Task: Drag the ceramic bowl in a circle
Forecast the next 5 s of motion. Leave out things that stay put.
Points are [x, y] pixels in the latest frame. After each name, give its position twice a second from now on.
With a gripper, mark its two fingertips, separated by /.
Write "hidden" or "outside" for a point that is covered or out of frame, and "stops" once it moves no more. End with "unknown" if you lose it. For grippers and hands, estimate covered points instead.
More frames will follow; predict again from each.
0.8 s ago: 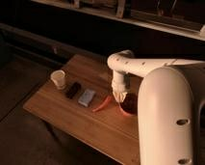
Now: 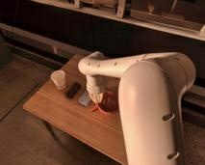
red ceramic bowl: [109, 103] [114, 113] [122, 122] [134, 123] [141, 119] [140, 111] [133, 103] [120, 98] [108, 99] [100, 101] [100, 109]
curved orange stick: [101, 104] [100, 103] [99, 103] [99, 103] [99, 103] [99, 103] [99, 103] [99, 103] [98, 103] [94, 102] [92, 101]
robot's right gripper: [97, 103]/[98, 103] [99, 113]/[101, 113] [111, 120]/[112, 120] [124, 118]/[126, 118] [130, 114]/[132, 114] [131, 105]/[132, 106] [122, 97]/[123, 97] [108, 95]/[109, 95] [97, 98]/[99, 98] [89, 101]/[90, 101] [89, 109]/[91, 109]

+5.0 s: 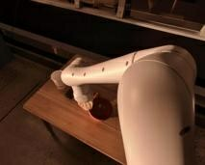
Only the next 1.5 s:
red ceramic bowl: [100, 109] [117, 120] [122, 119] [127, 118]
robot's right gripper: [89, 109]/[91, 109] [105, 118]/[107, 118] [113, 118]/[115, 118] [114, 113]/[116, 113]

